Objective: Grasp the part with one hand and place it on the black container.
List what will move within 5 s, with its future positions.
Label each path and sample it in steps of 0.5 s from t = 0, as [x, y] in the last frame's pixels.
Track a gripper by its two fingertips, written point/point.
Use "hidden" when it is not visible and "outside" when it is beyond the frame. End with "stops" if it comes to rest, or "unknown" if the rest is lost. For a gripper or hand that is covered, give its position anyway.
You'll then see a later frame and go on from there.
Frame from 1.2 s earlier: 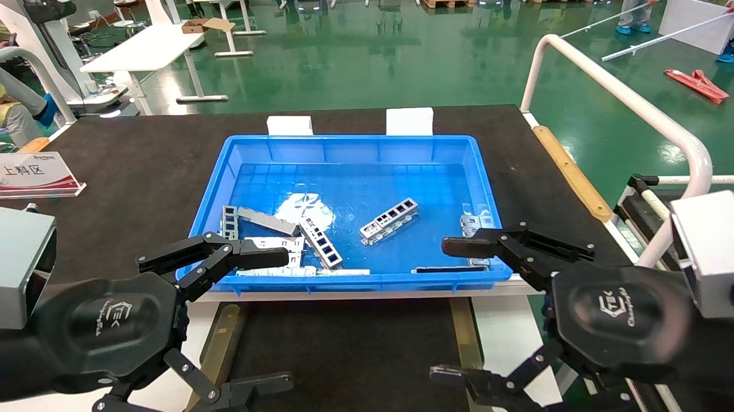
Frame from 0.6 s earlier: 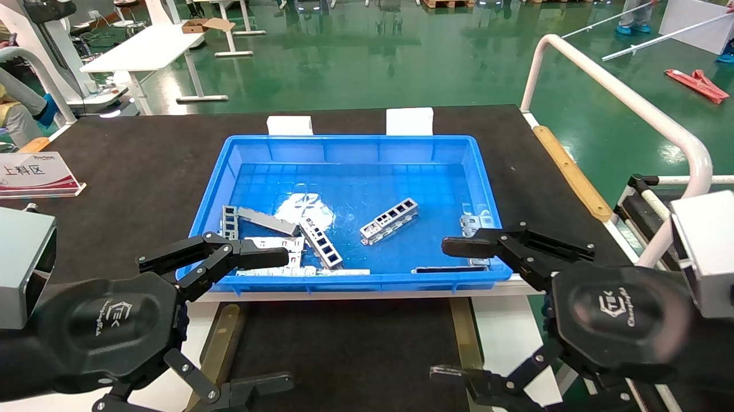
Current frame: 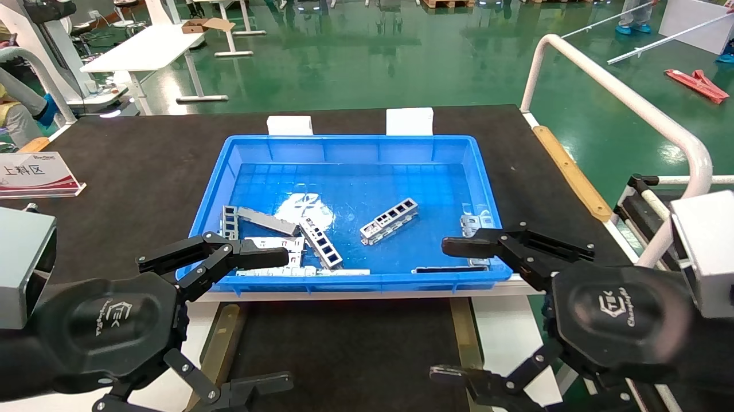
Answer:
gray metal slotted part: [389, 221] [389, 221] [389, 221] [389, 221] [389, 221] [389, 221] [389, 221] [389, 221] [389, 221] [389, 212] [405, 190]
robot's left gripper: [273, 373]/[273, 271] [278, 376]/[277, 273] [317, 334]/[305, 250] [359, 279]/[338, 219] [390, 241]/[366, 198] [408, 235]/[382, 200] [398, 239]/[372, 207] [392, 239]/[367, 212] [386, 234]/[370, 217] [384, 220]/[377, 213] [395, 196]/[389, 189]
robot's right gripper: [441, 373]/[441, 244] [441, 373]/[441, 244] [441, 373]/[441, 244] [441, 373]/[441, 244] [441, 373]/[441, 244] [441, 373]/[441, 244] [441, 373]/[441, 244] [436, 366]/[437, 248] [423, 340]/[425, 264] [416, 312]/[417, 286] [416, 302]/[416, 296]

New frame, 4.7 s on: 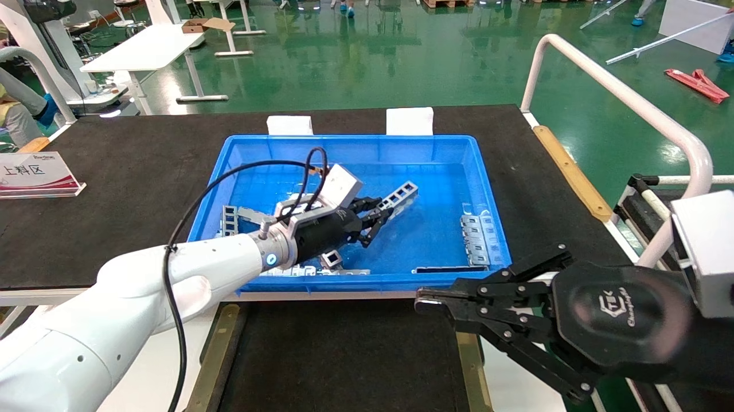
gray metal slotted part: [390, 205] [415, 180] [390, 271] [365, 363] [337, 376] [345, 358] [345, 351] [349, 354] stops
robot's left gripper: [386, 210]/[381, 204] [399, 198]/[393, 190] [383, 286]/[378, 275] [351, 383]/[345, 374] [333, 379]/[326, 376] [340, 361]/[332, 361] [341, 357]/[334, 358] [344, 358]/[336, 359] [351, 359]/[334, 358] [362, 380]/[332, 366] outside/[328, 386]
robot's right gripper: [416, 306]/[417, 292] [416, 302]/[416, 296] [416, 302]/[416, 296] [416, 302]/[416, 296] [416, 302]/[416, 296] [416, 302]/[416, 296] [416, 302]/[416, 296] [416, 304]/[416, 294] [418, 321]/[419, 279] [429, 352]/[430, 256] [439, 370]/[440, 245]

